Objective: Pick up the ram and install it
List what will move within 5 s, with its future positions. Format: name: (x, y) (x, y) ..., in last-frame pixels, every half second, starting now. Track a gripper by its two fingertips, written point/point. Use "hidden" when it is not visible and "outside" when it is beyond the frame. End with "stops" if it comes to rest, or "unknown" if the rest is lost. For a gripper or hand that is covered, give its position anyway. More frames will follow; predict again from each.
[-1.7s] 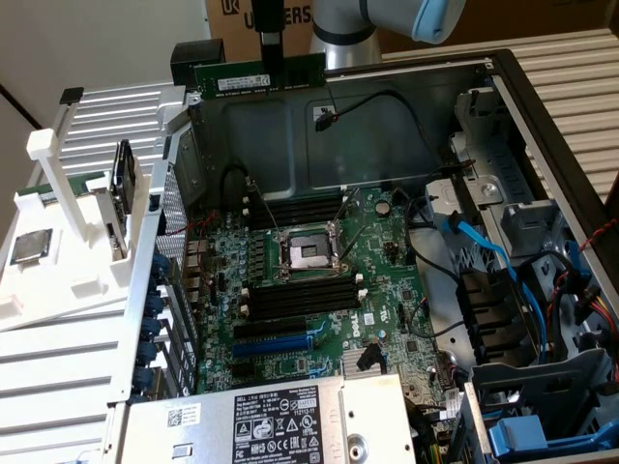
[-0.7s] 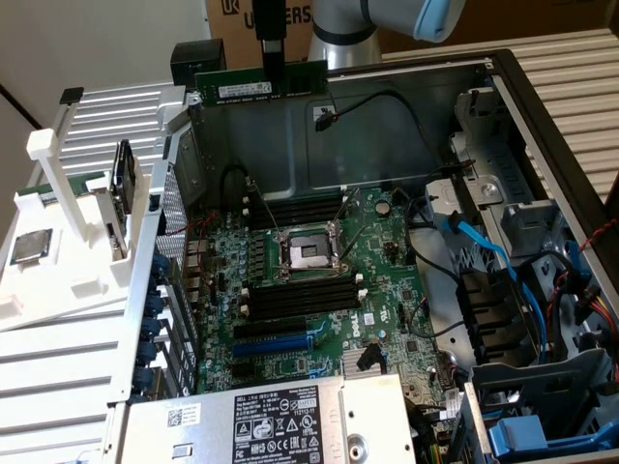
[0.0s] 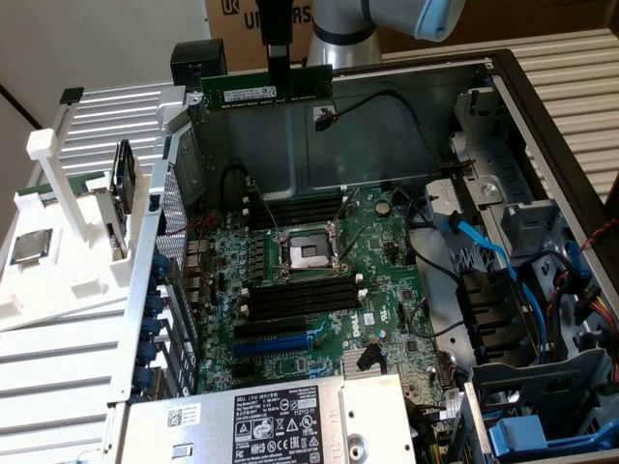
green RAM stick: (268, 87) (269, 91) (270, 96) (272, 105) (274, 113) (277, 123) (279, 135) (281, 147) (283, 160) (291, 166) (294, 172)
black robot gripper: (280, 87)/(280, 81) (280, 90)/(280, 84) (281, 95)/(281, 89) (284, 103)/(284, 97) (286, 111)/(286, 105) (288, 121)/(288, 115) (291, 134)/(291, 128) (293, 146)/(293, 140) (296, 159)/(296, 153) (303, 165)/(303, 159) (306, 170)/(306, 165)

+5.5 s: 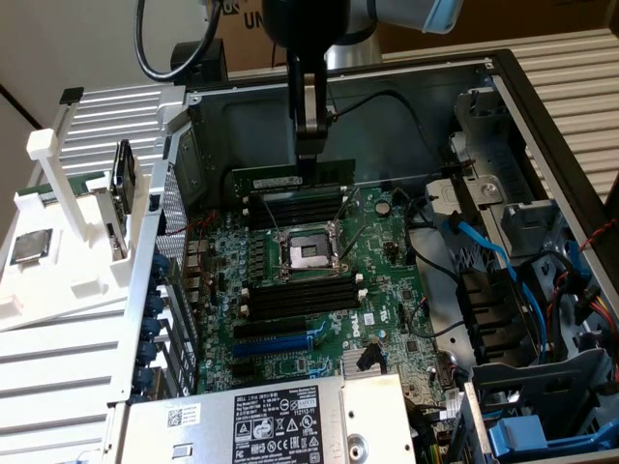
green RAM stick: (294, 178) (295, 185) (296, 193) (296, 200) (295, 206) (295, 208) (295, 210) (295, 213) (295, 216) (296, 221) (297, 226)
black robot gripper: (307, 176)/(307, 170) (308, 183)/(308, 177) (308, 191)/(308, 185) (308, 198)/(308, 192) (308, 204)/(308, 199) (308, 207)/(308, 201) (308, 209)/(308, 203) (308, 212)/(308, 206) (308, 214)/(308, 208) (309, 220)/(309, 214) (309, 225)/(309, 219)

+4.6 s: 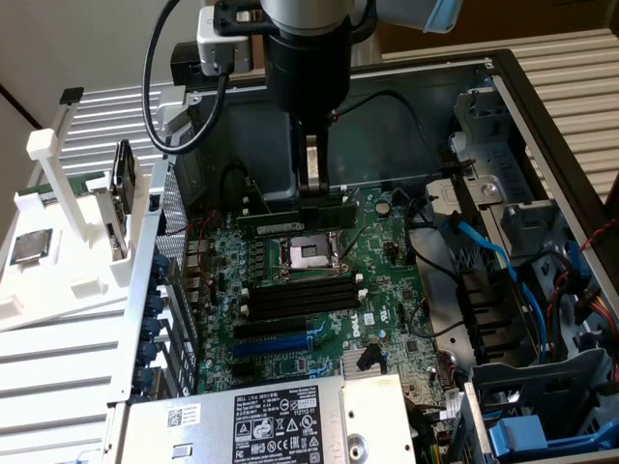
green RAM stick: (296, 222) (297, 226) (297, 231) (298, 236) (298, 241) (299, 247) (299, 253) (300, 258) (302, 264) (303, 268) (305, 271)
black robot gripper: (309, 221)/(309, 216) (309, 226)/(309, 220) (309, 230)/(309, 225) (309, 236)/(309, 230) (309, 241)/(309, 235) (310, 246)/(310, 240) (311, 252)/(311, 246) (311, 257)/(311, 251) (314, 263)/(314, 257) (316, 267)/(316, 261) (318, 270)/(318, 264)

